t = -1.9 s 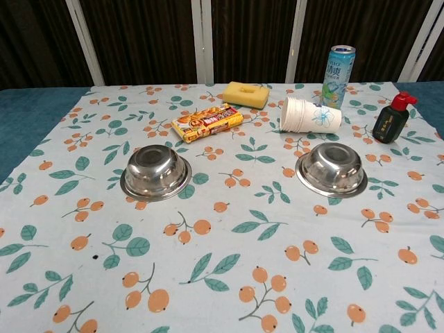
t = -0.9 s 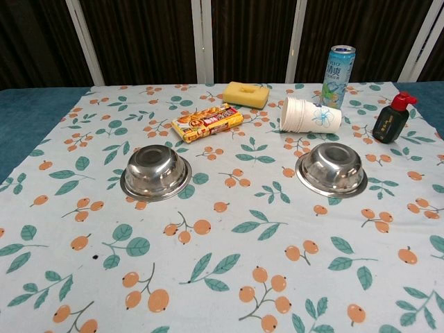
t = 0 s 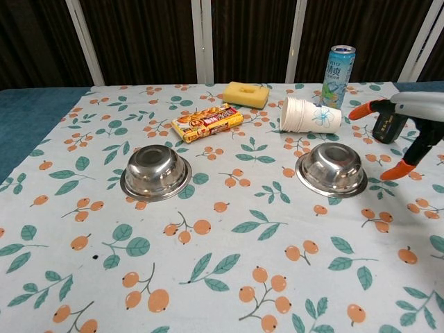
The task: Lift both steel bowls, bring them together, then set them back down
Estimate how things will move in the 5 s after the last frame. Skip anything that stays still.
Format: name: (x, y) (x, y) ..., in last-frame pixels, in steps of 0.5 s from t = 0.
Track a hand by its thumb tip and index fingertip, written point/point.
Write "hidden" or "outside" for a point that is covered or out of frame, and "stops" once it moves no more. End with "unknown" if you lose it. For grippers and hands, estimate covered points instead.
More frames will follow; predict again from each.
steel bowl: (332, 170) (332, 172) (332, 173) (331, 174) (327, 163) (360, 123) (389, 96) (415, 85) (420, 88) (434, 83) (440, 81)
steel bowl: (156, 173) (156, 173) (156, 173) (156, 173) (156, 173) (156, 173) (156, 173) (156, 173) (157, 173) (160, 177) (164, 178)
left robot hand: outside outside outside outside outside outside (64, 157)/(94, 104) (121, 180)/(151, 135) (142, 189)/(166, 145) (156, 197)/(181, 154) (164, 197)/(186, 156)
right robot hand: (382, 178)/(350, 117) (348, 196)/(325, 142) (342, 195)/(316, 144) (339, 199)/(314, 151) (334, 187)/(312, 137) (366, 150)/(344, 97) (395, 123)/(374, 67) (422, 113)/(402, 56) (426, 117)/(407, 60) (440, 111)/(421, 54) (443, 109)/(428, 54)

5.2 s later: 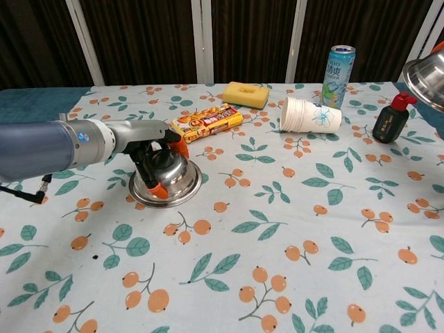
steel bowl: (443, 80) (425, 80) (368, 49) (318, 22) (283, 17) (256, 21) (232, 28) (233, 33) (242, 32) (238, 39) (271, 43)
steel bowl: (165, 178) (171, 148) (139, 42) (135, 24) (161, 30) (180, 30) (193, 28) (191, 26) (186, 31) (195, 33) (171, 42)
left robot hand: (166, 196)/(187, 157) (176, 162)/(187, 122) (145, 35)/(137, 16) (132, 7)/(128, 0) (160, 13)/(154, 0) (184, 15)/(174, 0) (199, 13)/(188, 0) (197, 9)/(186, 0) (191, 15)/(181, 0) (203, 17)/(191, 0) (177, 43)/(170, 4)
right robot hand: (443, 108)/(430, 53) (431, 108)/(411, 52) (369, 71)/(369, 17) (311, 35)/(324, 0) (269, 16)/(289, 0) (239, 15)/(263, 0) (215, 19)/(240, 1) (216, 24)/(242, 1) (228, 21)/(252, 2) (223, 31)/(248, 6) (260, 53)/(276, 10)

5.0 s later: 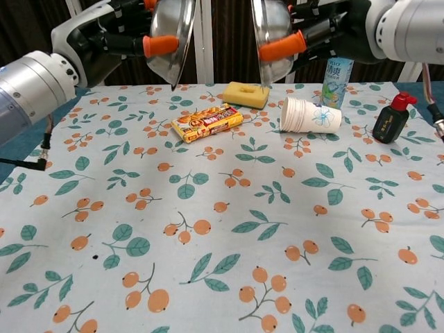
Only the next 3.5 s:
steel bowl: (271, 43) (313, 103) (324, 147) (314, 161) (310, 162) (306, 164) (304, 172) (304, 172)
steel bowl: (171, 42) (123, 105) (92, 153) (121, 163) (137, 167) (158, 172) (160, 177) (160, 177)
left robot hand: (177, 43)/(170, 4) (125, 112)/(137, 74) (98, 162)/(111, 128) (128, 173)/(135, 138) (144, 177)/(151, 142) (161, 172)/(170, 138) (139, 159)/(153, 123) (69, 123)/(90, 74)
right robot hand: (260, 53)/(276, 10) (325, 131)/(293, 76) (342, 173)/(300, 123) (331, 186)/(290, 137) (327, 187)/(287, 137) (323, 185)/(285, 133) (335, 166)/(302, 107) (382, 113)/(364, 53)

